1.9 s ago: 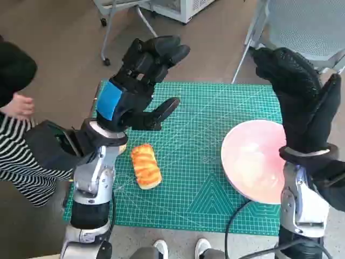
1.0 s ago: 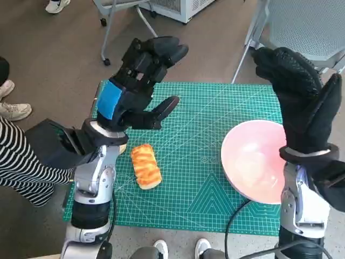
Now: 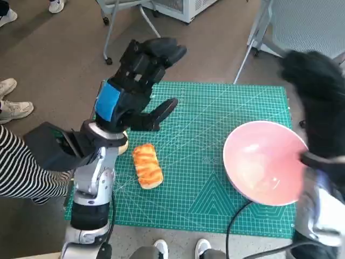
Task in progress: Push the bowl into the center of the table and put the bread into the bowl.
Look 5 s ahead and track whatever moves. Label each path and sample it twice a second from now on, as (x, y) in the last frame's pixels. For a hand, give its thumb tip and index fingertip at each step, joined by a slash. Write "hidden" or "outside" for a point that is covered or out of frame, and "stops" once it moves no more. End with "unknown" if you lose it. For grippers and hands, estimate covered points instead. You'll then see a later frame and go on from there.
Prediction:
pink bowl: (266, 161) (266, 161) (266, 161) (266, 161) (257, 157) (242, 152) (225, 145) (213, 139) stops
left robot hand: (176, 101)/(175, 42) (174, 101)/(171, 43) (174, 100)/(171, 42) (175, 101)/(174, 42) (171, 100)/(169, 41) (168, 100)/(166, 41) (163, 101)/(160, 43) (162, 103)/(159, 45) (161, 104)/(157, 46) stops
right robot hand: (344, 82)/(308, 53) outside outside (344, 148)/(340, 131) (331, 140)/(311, 125) (316, 127)/(290, 113) (303, 112)/(277, 99) (291, 96)/(264, 85) (305, 88)/(275, 75) (325, 82)/(293, 66) (330, 81)/(284, 56)

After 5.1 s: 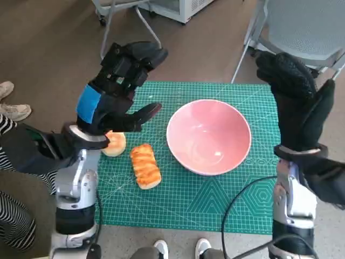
oblong striped bread: (146, 166) (146, 166) (146, 166) (146, 166) (146, 166) (146, 166) (147, 164) (147, 163) (144, 161) (139, 155) (150, 139)
left robot hand: (160, 106)/(157, 47) (128, 126)/(155, 80) (114, 151)/(158, 117) (108, 171)/(161, 149) (113, 178)/(163, 161) (119, 182)/(164, 170) (127, 178)/(165, 171) (135, 174)/(167, 172) (135, 172)/(163, 170) (129, 167)/(158, 165) (137, 153)/(171, 151)
right robot hand: (331, 81)/(281, 54) (335, 83)/(280, 54) (335, 82)/(280, 53) (332, 81)/(279, 53) (334, 81)/(280, 54) (335, 82)/(281, 55) (334, 85)/(281, 58) (333, 88)/(280, 61) (333, 90)/(280, 62) (333, 90)/(280, 63) (339, 90)/(286, 62)

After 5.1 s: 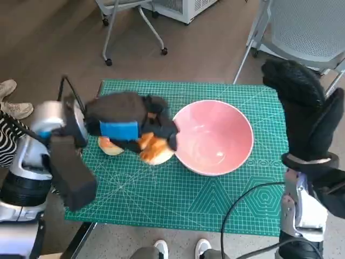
oblong striped bread: (153, 135) (194, 121) (211, 121) (209, 130) (206, 140) (204, 146) stops
left robot hand: (139, 149)/(174, 148) (178, 136)/(220, 135) (197, 135)/(236, 132) (197, 141)/(234, 136) (192, 143)/(238, 129) (175, 137)/(226, 107) (136, 128)/(178, 84) (104, 130)/(140, 83) (96, 140)/(130, 97) (99, 148)/(132, 111) (102, 153)/(133, 122)
right robot hand: (340, 90)/(287, 62) (344, 90)/(292, 62) (344, 95)/(296, 64) (344, 100)/(298, 67) (344, 101)/(297, 67) (344, 100)/(296, 66) stops

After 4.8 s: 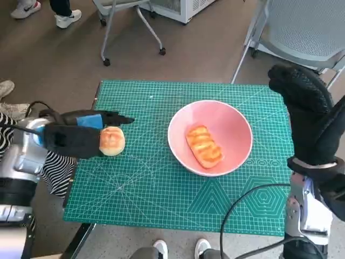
round bread bun: (112, 141) (112, 141) (112, 140) (110, 135) (114, 117) (137, 97) (191, 106) (213, 124) (218, 137) (217, 142) (224, 142)
left robot hand: (100, 153)/(134, 120) (104, 154)/(133, 126) (107, 153)/(131, 131) (108, 147)/(127, 130) (111, 129)/(132, 111) (131, 111)/(156, 91) (180, 117)/(212, 101) (202, 133)/(233, 123) (207, 143)/(243, 130) (202, 139)/(241, 107) (200, 119)/(232, 52)
right robot hand: (344, 97)/(294, 67) (344, 98)/(295, 67) (344, 99)/(295, 68) (344, 99)/(295, 69) (344, 99)/(295, 69) (344, 99)/(295, 69) (344, 97)/(293, 67) (344, 99)/(294, 67) (344, 101)/(296, 68) (344, 100)/(300, 67) (344, 96)/(303, 62)

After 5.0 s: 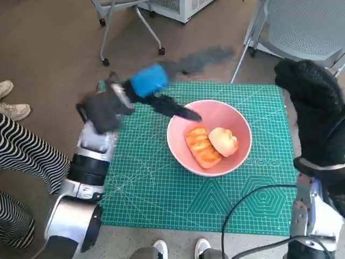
left robot hand: (200, 119)/(232, 52) (177, 92)/(183, 11) (157, 89)/(161, 10) (159, 93)/(166, 12) (161, 94)/(168, 15) (165, 96)/(173, 19) (168, 97)/(177, 22) (169, 97)/(178, 23) (168, 97)/(177, 24) stops
right robot hand: (344, 96)/(303, 62) (344, 76)/(299, 45) (344, 57)/(286, 29) (339, 59)/(282, 32) (332, 63)/(278, 36) (330, 65)/(277, 37) (329, 66)/(277, 38) (326, 66)/(274, 38) (322, 64)/(271, 38) (319, 64)/(270, 38) (318, 63)/(269, 39)

